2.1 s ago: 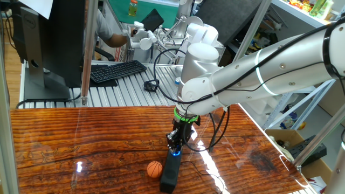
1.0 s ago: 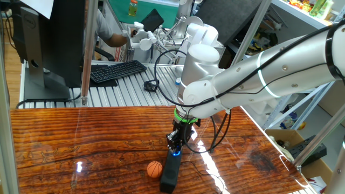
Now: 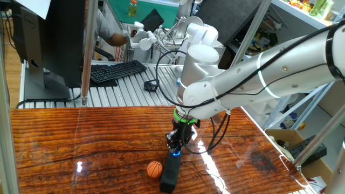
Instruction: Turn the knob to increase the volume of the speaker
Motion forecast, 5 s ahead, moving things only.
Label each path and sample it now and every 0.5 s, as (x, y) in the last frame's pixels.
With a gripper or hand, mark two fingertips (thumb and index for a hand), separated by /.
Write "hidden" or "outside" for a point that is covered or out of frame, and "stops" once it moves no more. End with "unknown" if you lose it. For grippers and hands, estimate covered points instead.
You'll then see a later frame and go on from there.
human hand on the right: (135, 33)/(139, 30) (135, 32)/(139, 30) (135, 32)/(140, 30) (135, 32)/(141, 29) (135, 32)/(142, 28) (135, 31)/(143, 28) (135, 31)/(144, 28) (136, 31)/(146, 28) stops

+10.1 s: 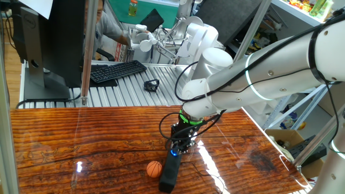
human hand on the right: (137, 32)/(149, 32) (137, 32)/(149, 32) (137, 32)/(149, 32) (137, 32)/(149, 33) (137, 32)/(149, 33) (137, 32)/(149, 32) (137, 31)/(149, 31) (136, 29)/(150, 28) (136, 26)/(149, 24) (137, 25)/(148, 21) (138, 23)/(147, 18)
gripper: (173, 149)/(177, 153) (174, 149)/(177, 153) (174, 149)/(177, 153) (173, 149)/(177, 153) (171, 147)/(179, 156) (170, 144)/(181, 158) (169, 144)/(182, 156) (169, 144)/(184, 155) (168, 144)/(185, 152) (170, 146)/(184, 149) (171, 147)/(184, 147)

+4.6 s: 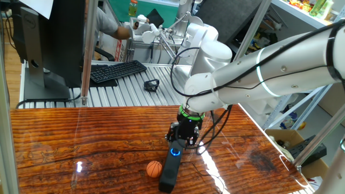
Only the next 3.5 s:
human hand on the right: (137, 24)/(148, 20) (138, 22)/(146, 18) (139, 22)/(145, 18) (140, 21)/(144, 18) (141, 20)/(144, 17) stops
gripper: (170, 146)/(184, 149) (171, 147)/(184, 147) (174, 148)/(183, 146) (177, 147)/(183, 145) (179, 146)/(183, 145) (182, 145)/(182, 145) stops

